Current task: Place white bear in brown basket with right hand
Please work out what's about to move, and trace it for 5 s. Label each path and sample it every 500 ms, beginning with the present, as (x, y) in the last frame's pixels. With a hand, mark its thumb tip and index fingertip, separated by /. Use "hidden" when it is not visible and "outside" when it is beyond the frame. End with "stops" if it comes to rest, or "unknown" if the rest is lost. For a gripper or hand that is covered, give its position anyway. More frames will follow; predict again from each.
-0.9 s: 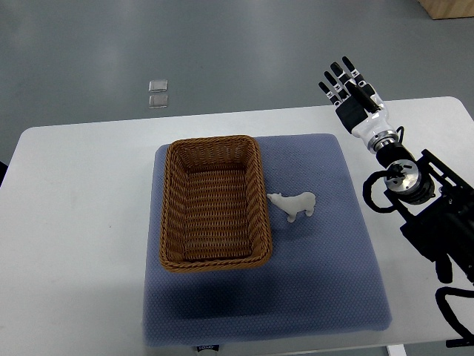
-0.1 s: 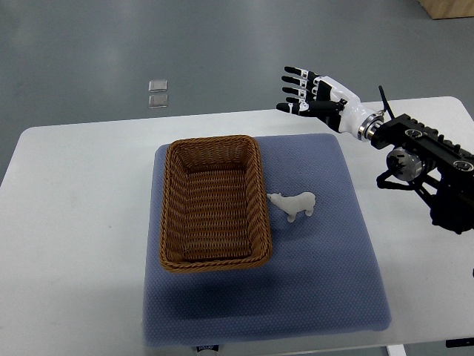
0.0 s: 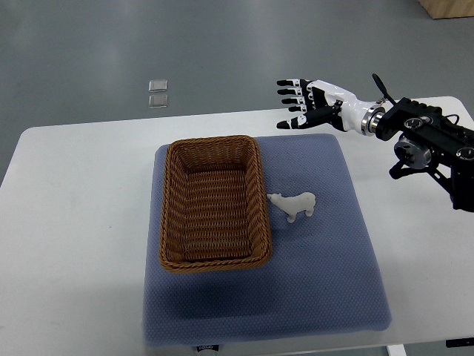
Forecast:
white toy bear: (294, 205) (294, 205) (294, 205) (294, 205) (294, 205) (297, 200) (302, 194) (289, 152) (236, 154) (204, 180) (203, 190)
black and white robot hand: (279, 126)/(288, 109) (318, 146)/(312, 114) (312, 182)/(302, 150) (306, 200)/(297, 171) (301, 218)/(292, 191) (298, 213)/(295, 192) (296, 202)/(300, 187) (284, 159)/(289, 143) (230, 162)/(235, 145) (200, 184)/(205, 166) (206, 179)/(207, 155)

